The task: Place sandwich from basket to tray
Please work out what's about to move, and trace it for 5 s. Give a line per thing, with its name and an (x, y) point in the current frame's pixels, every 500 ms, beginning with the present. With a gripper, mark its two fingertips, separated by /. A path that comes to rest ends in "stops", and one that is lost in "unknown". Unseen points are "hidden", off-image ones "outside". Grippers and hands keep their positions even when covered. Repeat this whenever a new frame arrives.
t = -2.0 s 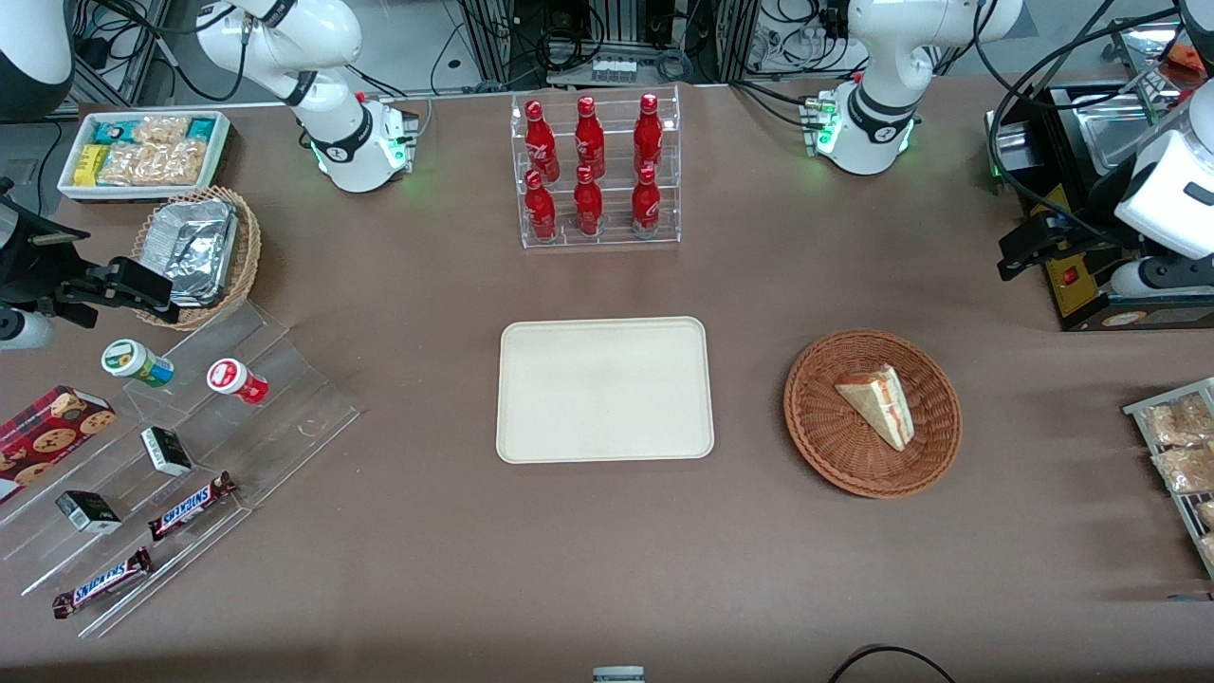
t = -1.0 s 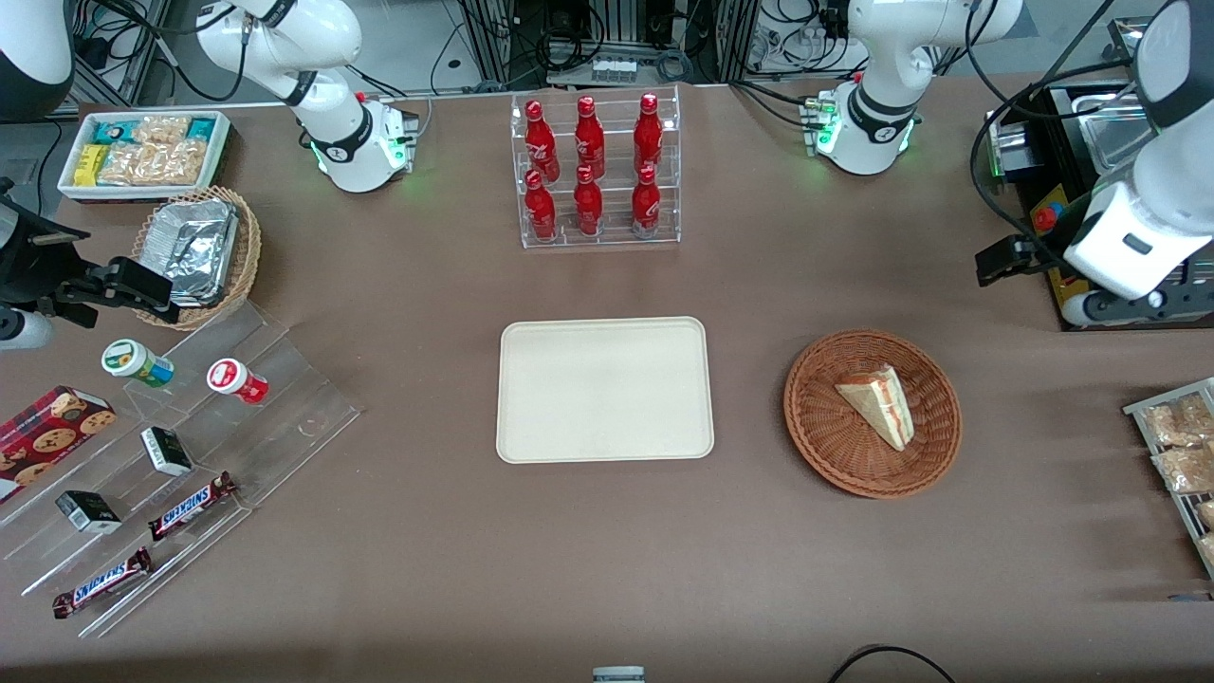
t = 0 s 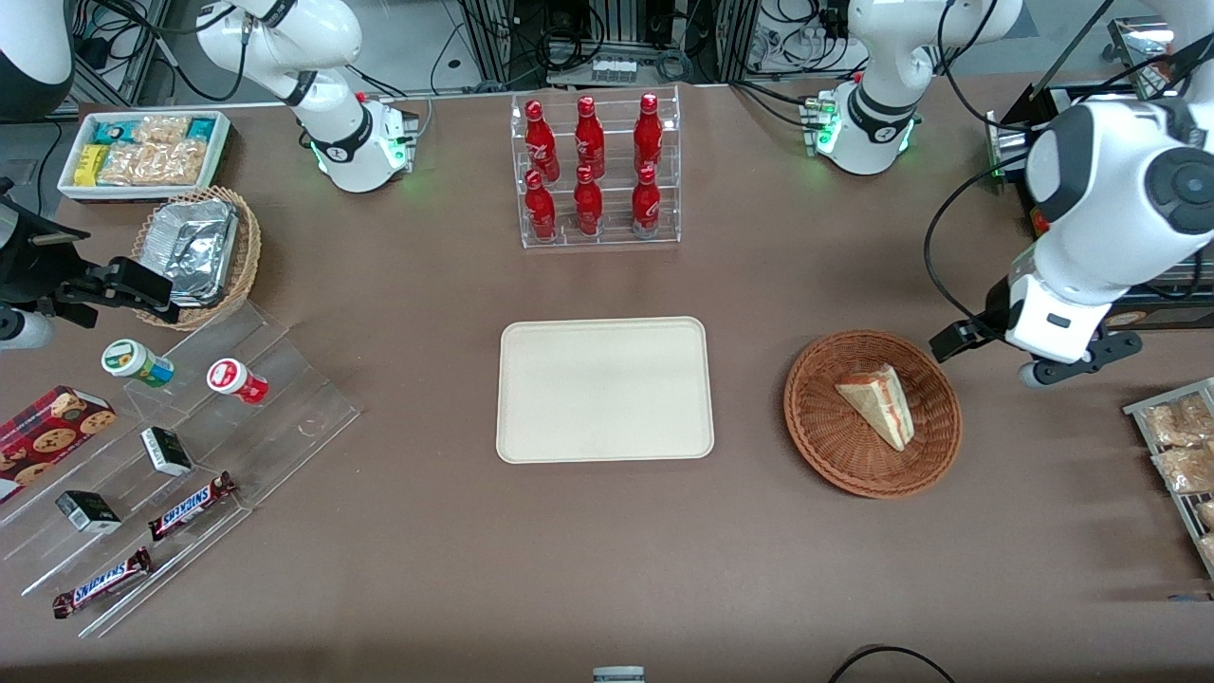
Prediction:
triangular sandwich: (878, 406) (878, 406) (878, 406) (878, 406) (878, 406) (878, 407) (889, 409) (892, 411) (850, 417) (760, 414) (689, 415)
gripper: (940, 356)/(997, 335) (915, 367)/(963, 338) (881, 393)/(923, 362) (870, 407)/(910, 377) (860, 410)/(899, 380) (865, 401)/(882, 386) (880, 396)/(889, 389) (890, 391)/(898, 387) (842, 385)/(851, 384) (763, 378)/(772, 379) (693, 391)/(701, 392)

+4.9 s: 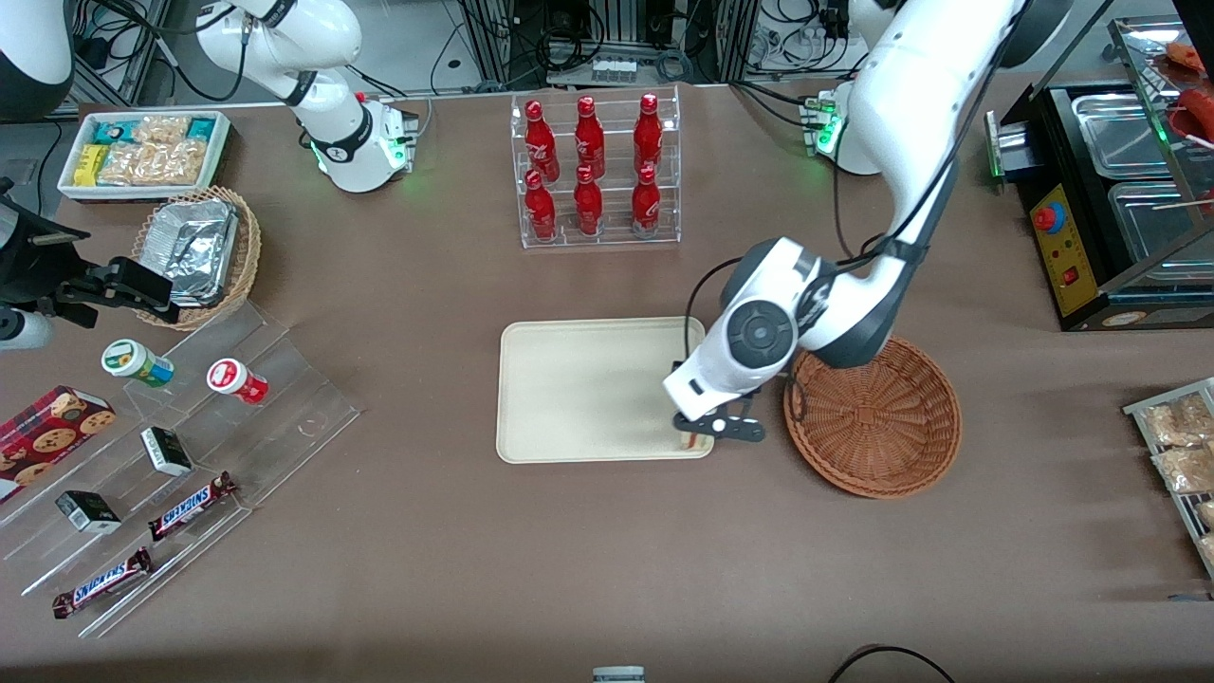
triangular sandwich: (696, 412) (667, 425) (659, 422) (651, 418) (645, 415) stops
gripper: (705, 386)/(714, 387) (669, 404)/(677, 404) (643, 408)/(651, 408) (643, 406)/(652, 407) (641, 395)/(649, 396) (645, 387)/(653, 387) (647, 384)/(655, 384) (647, 387)/(655, 387) (639, 387)/(665, 387) (626, 387)/(677, 387) (625, 391)/(677, 390)

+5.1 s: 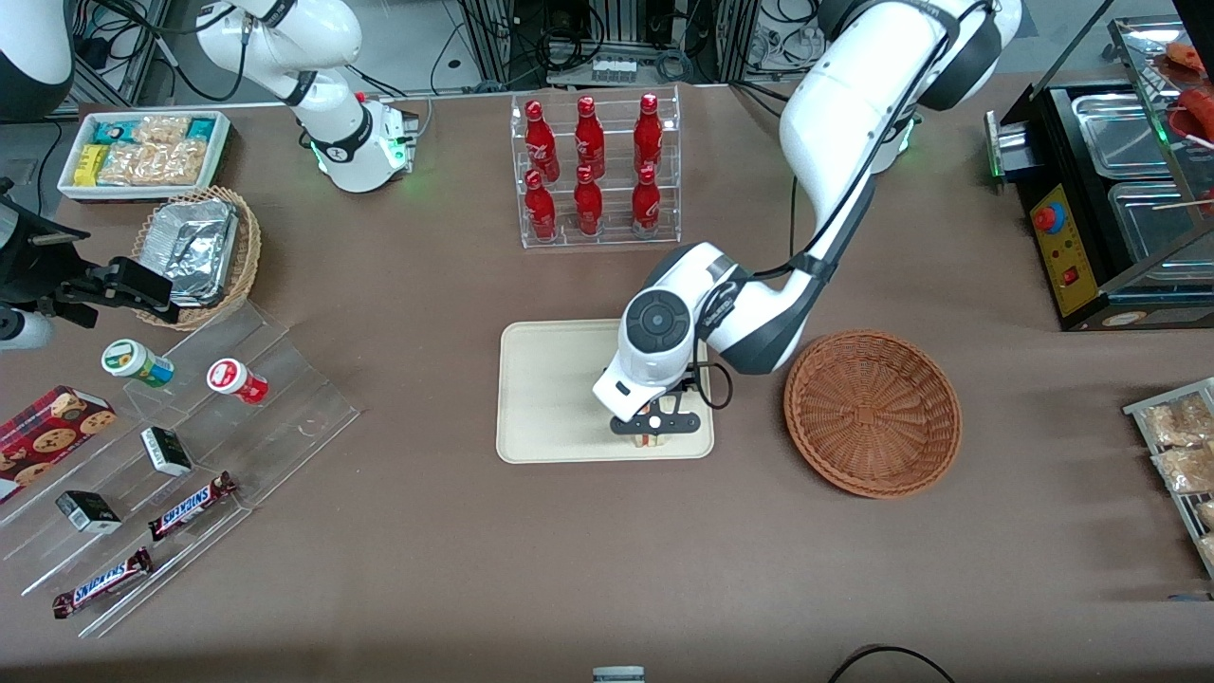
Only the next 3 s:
gripper: (625, 393)/(678, 391) (646, 409)/(705, 405) (694, 420)/(758, 412) (783, 414)/(852, 401) (914, 390)/(989, 378) (994, 344)/(1073, 331) (1032, 325)/(1109, 312)

